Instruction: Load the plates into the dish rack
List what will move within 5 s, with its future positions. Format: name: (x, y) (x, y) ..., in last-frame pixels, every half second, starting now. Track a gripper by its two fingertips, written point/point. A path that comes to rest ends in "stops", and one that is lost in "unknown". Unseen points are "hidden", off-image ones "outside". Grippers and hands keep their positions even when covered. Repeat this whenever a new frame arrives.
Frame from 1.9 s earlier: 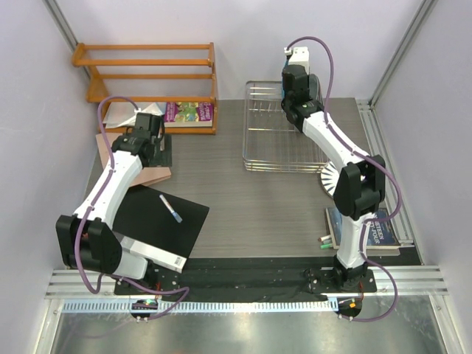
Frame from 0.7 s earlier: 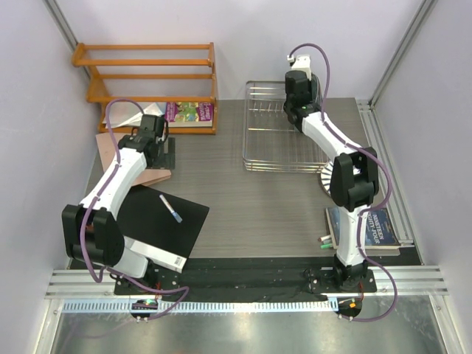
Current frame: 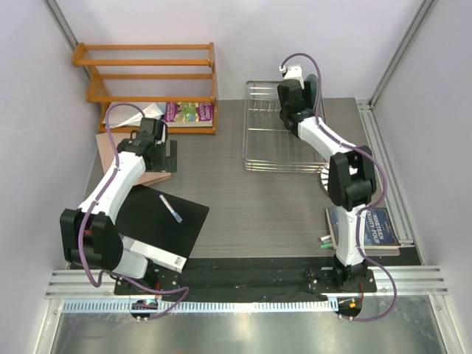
white plate with dark stripes: (348, 179) (348, 179) (348, 179) (348, 179) (346, 178) (344, 176) (346, 189) (322, 197) (298, 204) (271, 214) (258, 209)
robot's left gripper: (143, 169)/(170, 170) (164, 177)/(188, 172) (199, 179)/(214, 171) (202, 179)/(218, 175) (199, 180)/(216, 177) (198, 181)/(215, 179) (200, 179)/(216, 176) (200, 189)/(215, 184) (207, 202)/(221, 194) (221, 210)/(232, 204) (233, 213)/(239, 210)
robot's right gripper: (292, 101)/(308, 99) (354, 95)/(378, 100) (376, 168)/(392, 177) (371, 179)/(386, 187) (369, 183)/(371, 185) (373, 182)/(374, 182) (379, 184)/(380, 184) (361, 190)/(361, 190) (326, 191)/(327, 191) (298, 202)/(298, 202) (285, 201)/(285, 201)

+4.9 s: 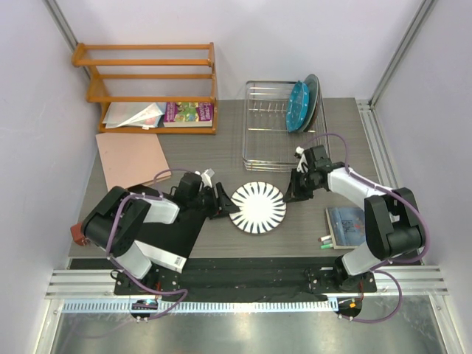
white plate with dark stripes: (257, 207) (258, 215) (258, 220) (262, 222) (268, 224) (268, 225) (270, 224) (275, 169) (283, 107) (288, 89) (289, 89)
robot's left gripper: (231, 214)/(239, 209) (235, 213)/(236, 213) (234, 222)/(234, 222) (239, 225)/(239, 225) (243, 230)/(243, 230) (243, 231)/(244, 230) (244, 229)/(245, 229) (218, 201)/(231, 200) (173, 169)/(197, 175) (164, 172)/(189, 175) (168, 173)/(192, 176)
robot's right gripper: (284, 201)/(285, 201) (287, 203)/(287, 203) (276, 219)/(284, 221) (270, 220)/(275, 224) (273, 215)/(278, 219) (277, 219)/(279, 220) (283, 219)/(284, 219) (286, 176)/(288, 176) (296, 88)/(300, 89) (290, 87)/(293, 87) (295, 85)/(298, 85)

